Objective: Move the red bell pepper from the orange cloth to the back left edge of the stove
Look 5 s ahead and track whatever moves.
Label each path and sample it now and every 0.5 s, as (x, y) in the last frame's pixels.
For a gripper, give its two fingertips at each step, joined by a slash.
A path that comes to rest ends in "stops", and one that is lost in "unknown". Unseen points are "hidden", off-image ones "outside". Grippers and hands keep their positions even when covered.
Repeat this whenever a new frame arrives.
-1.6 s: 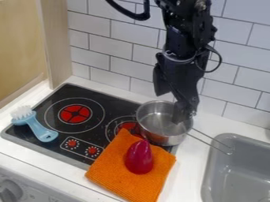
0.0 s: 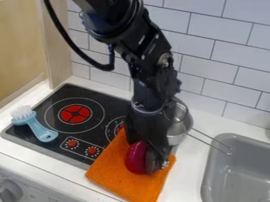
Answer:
red bell pepper: (139, 157) (140, 155) (140, 153) (131, 134) (116, 103) (101, 80) (88, 83) (76, 86) (73, 86) stops
black robot gripper: (132, 144)/(151, 173) (133, 144)/(150, 170) (135, 143)/(150, 167) (126, 125)/(141, 146) (110, 96)/(125, 114) (95, 72)/(110, 89) (82, 76)/(96, 92) (70, 79)/(83, 95) (64, 77)/(79, 92) (61, 74)/(78, 88) (59, 72)/(77, 86)

